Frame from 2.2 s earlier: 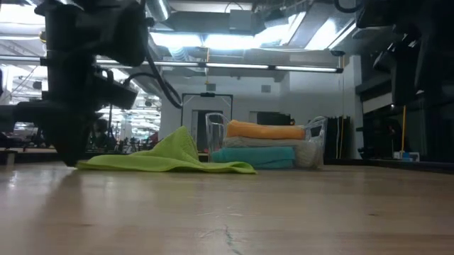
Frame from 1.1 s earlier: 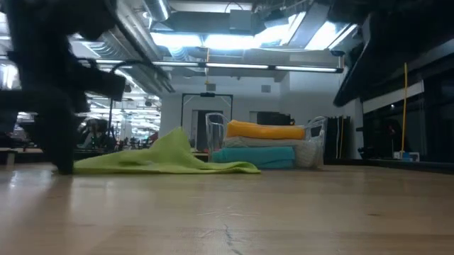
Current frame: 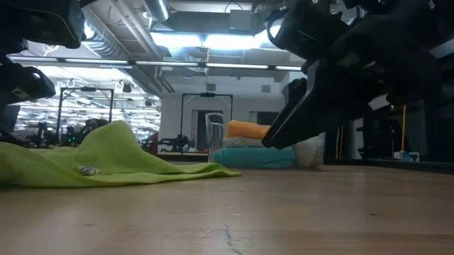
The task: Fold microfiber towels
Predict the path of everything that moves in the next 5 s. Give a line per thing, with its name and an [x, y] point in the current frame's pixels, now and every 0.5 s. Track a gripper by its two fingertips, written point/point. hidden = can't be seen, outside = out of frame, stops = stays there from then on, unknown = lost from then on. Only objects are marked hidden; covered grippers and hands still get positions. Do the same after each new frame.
lime green microfiber towel: [99, 161] [99, 161] [99, 161] [97, 161] [97, 161] [125, 139] [190, 102] [253, 91] [267, 74] [271, 64] [260, 96]
robot's left gripper: outside outside outside outside outside [8, 144]/[8, 144] outside outside outside outside outside
robot's right gripper: [275, 146]/[265, 144] [276, 150]/[259, 139] [249, 169]/[241, 160] [229, 185]/[226, 175] [232, 185]/[232, 184] [249, 144]/[249, 144] outside outside outside outside outside

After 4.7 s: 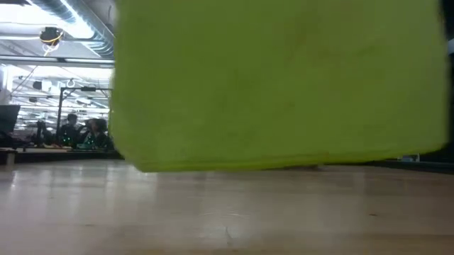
lime green microfiber towel: [278, 64] [248, 117] [233, 147] [228, 150] [224, 135] [261, 76] [415, 49] [278, 111] [230, 137] [224, 145] [238, 157]
robot's left gripper: outside outside [144, 59]/[144, 59] [141, 82]/[141, 82] [128, 52]/[128, 52] outside outside outside [147, 76]/[147, 76] [170, 52]/[170, 52] [143, 130]/[143, 130]
robot's right gripper: outside outside [298, 58]/[298, 58] [283, 90]/[284, 90] [309, 78]/[309, 78] outside outside outside [277, 86]/[277, 86] [305, 108]/[305, 108] [358, 143]/[358, 143]

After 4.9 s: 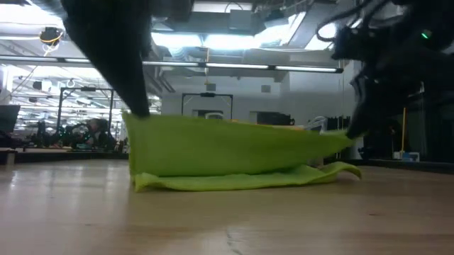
lime green microfiber towel: [234, 152] [252, 174] [252, 174] [252, 174] [255, 174] [271, 172] [280, 159] [259, 171] [257, 176] stops
robot's left gripper: [142, 114]/[142, 114] [139, 160]/[139, 161] [159, 120]/[161, 114] [168, 152]/[170, 157] [146, 182]/[146, 189] [153, 184]/[155, 190] [156, 185]/[158, 191] [159, 181]/[162, 186] [164, 108]/[167, 110] [179, 102]/[183, 103] [169, 92]/[172, 94]
robot's right gripper: [350, 133]/[350, 133] [384, 166]/[379, 165] [393, 153]/[386, 153] [318, 111]/[320, 111] [292, 154]/[297, 153] [355, 162]/[360, 157] [352, 114]/[355, 113] [349, 95]/[353, 95] [351, 97]/[355, 97] [316, 96]/[319, 101] [202, 136]/[209, 139]

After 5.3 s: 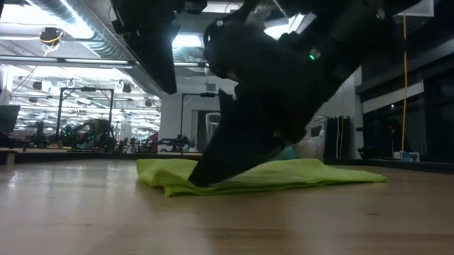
lime green microfiber towel: [257, 176] [298, 207] [369, 195] [369, 195] [369, 195] [369, 195] [369, 196] [369, 196] [369, 162] [355, 149] [333, 155]
robot's left gripper: [170, 92]/[172, 93] [169, 91]/[172, 92] [181, 87]/[185, 88] [288, 47]/[293, 30] [339, 140]/[348, 136] [340, 193]/[329, 221] [340, 206]/[331, 235] [335, 219]/[335, 226] [335, 186]/[335, 186] [291, 77]/[291, 77] [254, 111]/[254, 111]
robot's right gripper: [197, 192]/[205, 190] outside outside/[445, 146] outside outside outside outside outside outside [414, 90]/[412, 90] [328, 99]/[328, 98]

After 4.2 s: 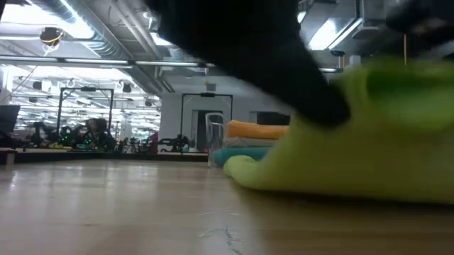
lime green microfiber towel: [369, 145] [346, 151] [323, 157] [301, 164] [298, 169] stops
robot's left gripper: [336, 131]/[336, 131] [266, 89]/[266, 89] [254, 121]/[254, 121] [232, 144]/[232, 147] [233, 134]/[233, 142] [197, 114]/[196, 120] [132, 62]/[129, 64] [131, 61]/[130, 58] [140, 74]/[137, 71] [123, 66]/[120, 63] [120, 66]/[117, 63]
robot's right gripper: outside [360, 87]/[359, 87] [325, 119]/[325, 119] [315, 141]/[314, 136] [329, 149]/[326, 140] [365, 134]/[356, 127] [358, 131]/[343, 128] [344, 126]/[329, 123] [344, 125]/[327, 122] [338, 126]/[323, 123] [330, 149]/[307, 138]

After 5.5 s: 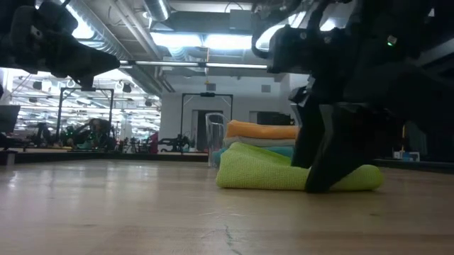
lime green microfiber towel: [297, 171] [286, 169] [272, 166] [261, 92] [269, 75] [260, 97] [256, 112] [259, 116] [260, 118] [262, 120] [267, 123]
robot's right gripper: [313, 197]/[297, 178] [290, 200]/[287, 189] [271, 179]/[271, 179] [257, 66]/[258, 66] [261, 48]/[261, 48] [253, 82]/[252, 82] [250, 107]/[250, 106] [266, 119]/[263, 116] [271, 105]/[268, 102] [232, 113]/[235, 109] [238, 126]/[240, 121]

